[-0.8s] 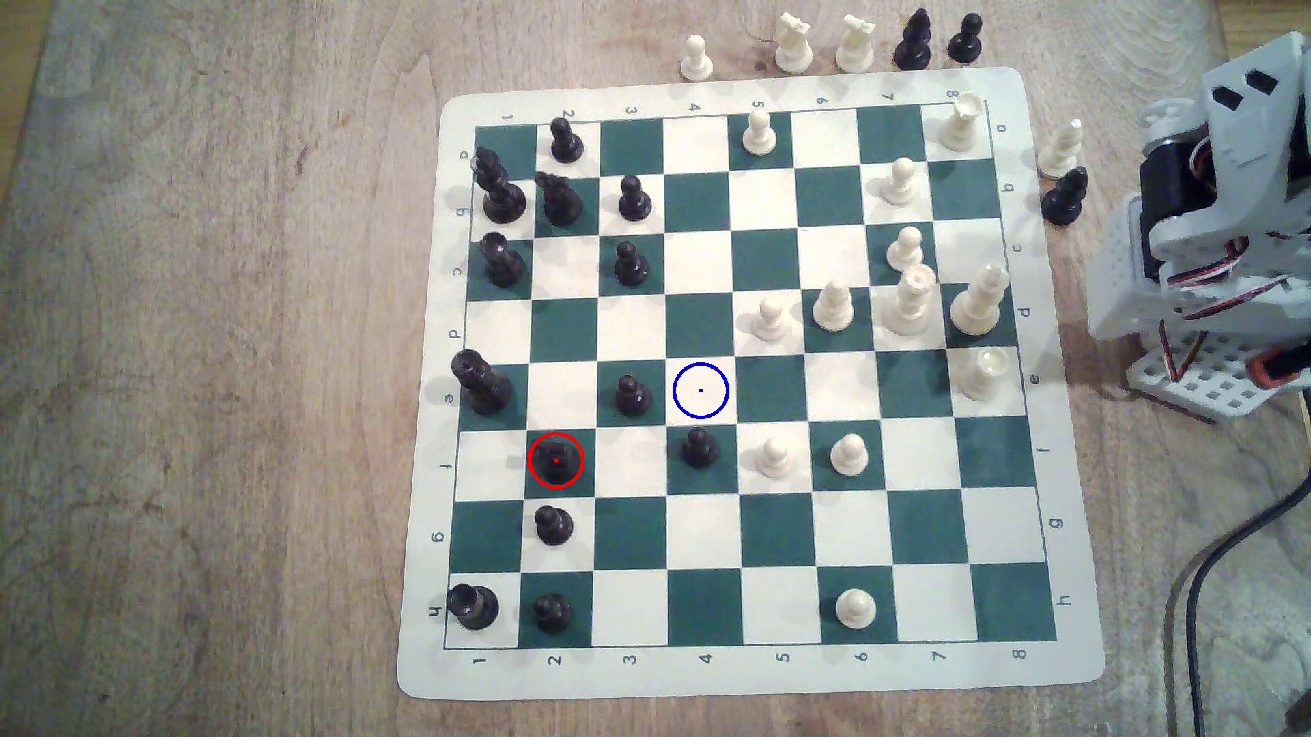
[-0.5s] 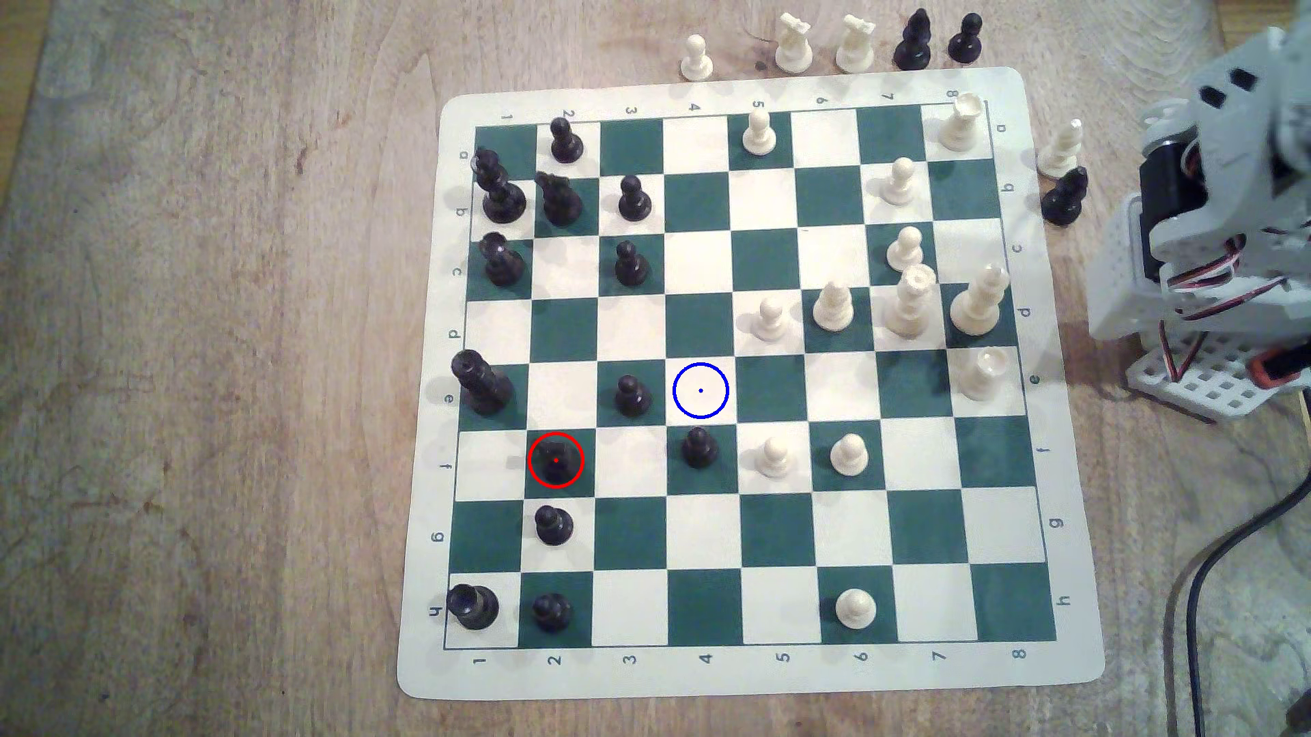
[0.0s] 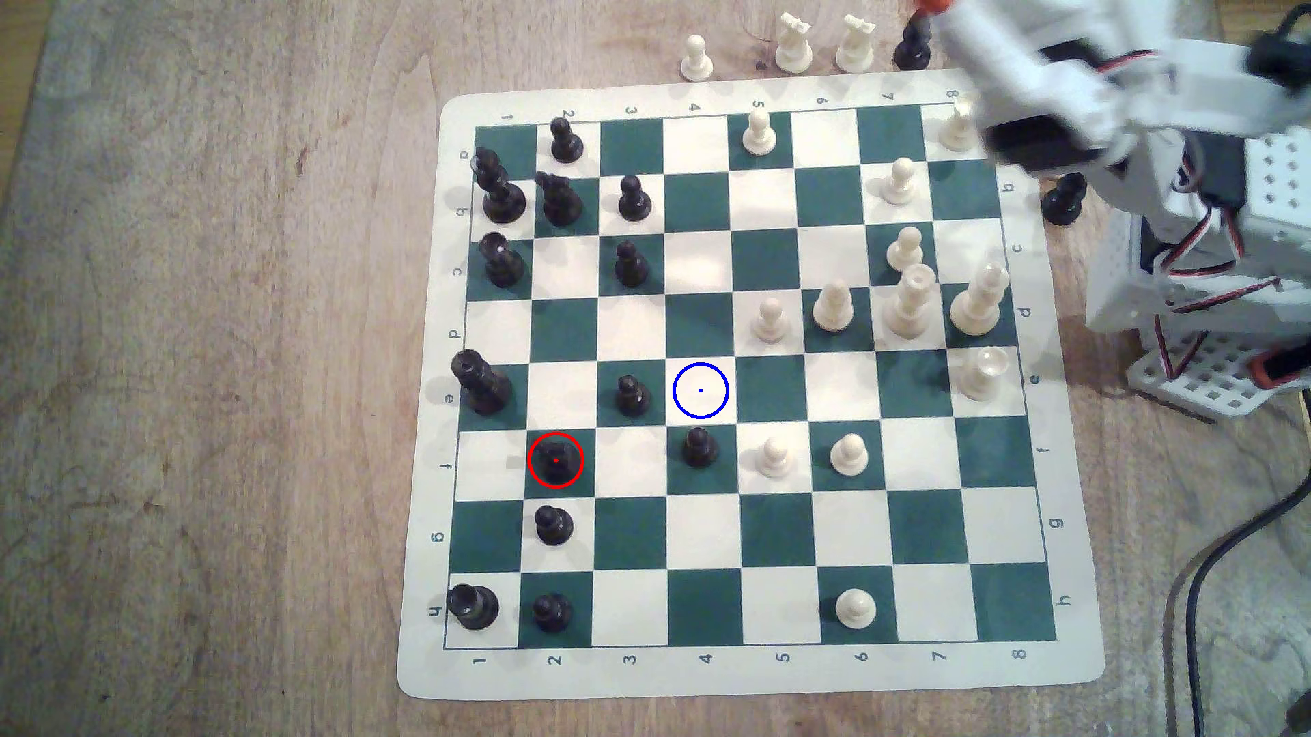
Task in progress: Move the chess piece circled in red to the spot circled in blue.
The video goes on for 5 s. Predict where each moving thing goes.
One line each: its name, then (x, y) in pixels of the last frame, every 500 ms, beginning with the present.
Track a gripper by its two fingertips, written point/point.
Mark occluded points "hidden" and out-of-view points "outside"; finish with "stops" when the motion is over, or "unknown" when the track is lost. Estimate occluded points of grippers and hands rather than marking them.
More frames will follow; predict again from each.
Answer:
black chess knight: (555, 459) (555, 459) (555, 459) (555, 459) (555, 459) (555, 459) (555, 459) hidden (555, 459) (547, 437) (617, 398)
gripper: outside (739, 172)/(739, 172) (648, 333)/(648, 332) (583, 425)/(584, 415) (537, 446)/(539, 425) (537, 445)/(539, 417) (528, 474)/(529, 446) (531, 484)/(531, 458) (536, 484)/(536, 472) (533, 482)/(533, 476) (587, 382)/(587, 376)

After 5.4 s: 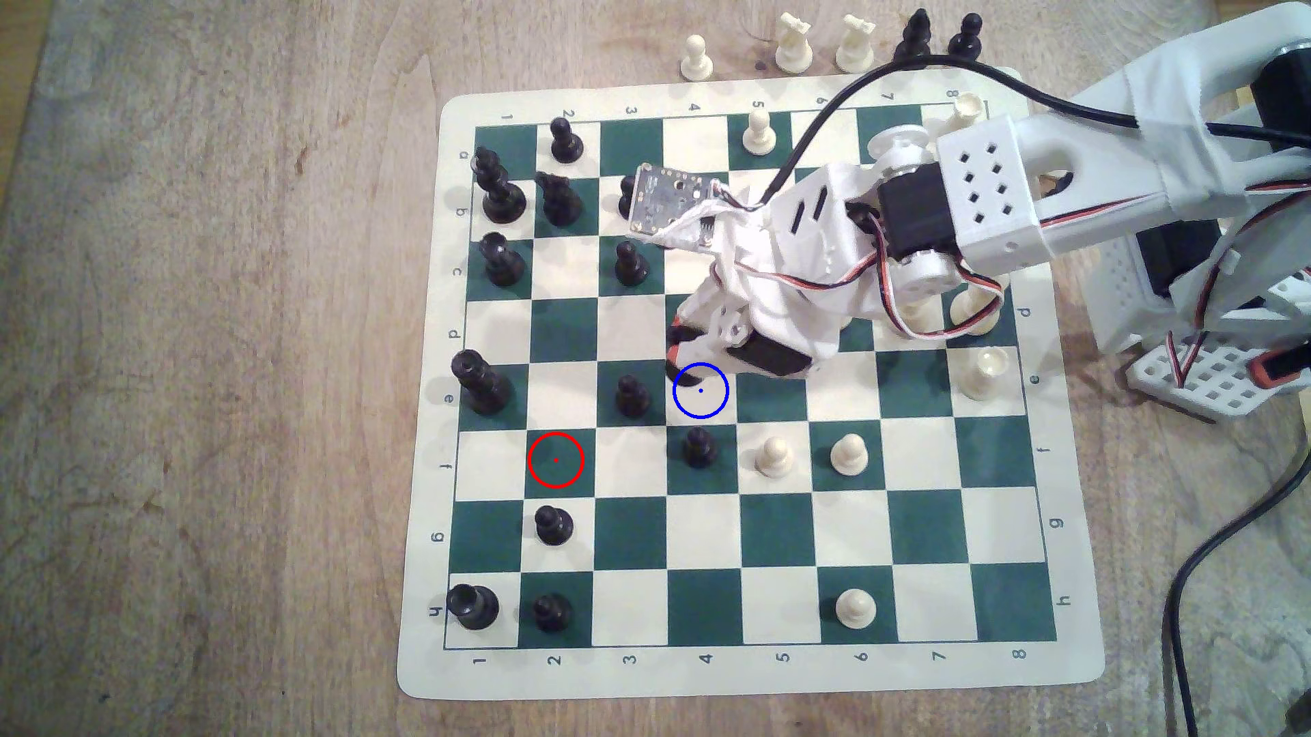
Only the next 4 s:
black chess knight: (688, 364) (699, 375) (699, 382) (696, 381) (689, 374) (690, 378) (695, 387) stops
gripper: (663, 379)/(663, 373) (675, 394)/(674, 388) (683, 413)/(681, 407) (682, 407)/(681, 401) (662, 399)/(661, 393) (669, 418)/(668, 412) (669, 413)/(668, 407) (679, 414)/(675, 389) (704, 388)/(698, 358)

